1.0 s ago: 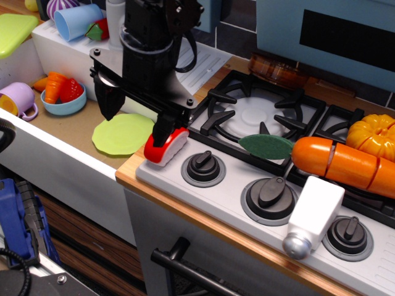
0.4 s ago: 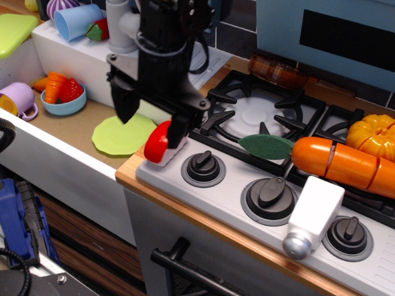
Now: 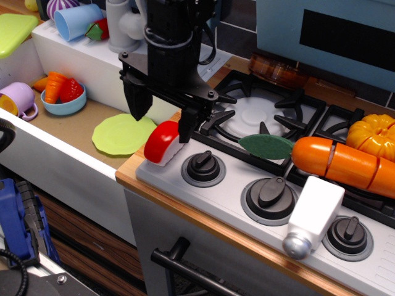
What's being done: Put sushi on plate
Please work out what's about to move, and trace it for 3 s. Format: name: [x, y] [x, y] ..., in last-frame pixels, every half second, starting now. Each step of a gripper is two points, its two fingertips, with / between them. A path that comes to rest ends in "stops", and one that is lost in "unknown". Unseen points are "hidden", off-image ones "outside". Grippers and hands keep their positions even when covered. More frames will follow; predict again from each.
red and white sushi: [166, 143] [167, 143] [169, 146] [170, 145] [135, 94] [134, 107] [133, 120]
black robot gripper: [138, 120]/[183, 143] [140, 130]/[181, 147] [153, 146]/[183, 157] [154, 145]/[183, 156] [120, 94]/[146, 105] [122, 106]/[144, 116] [124, 117]/[141, 127]

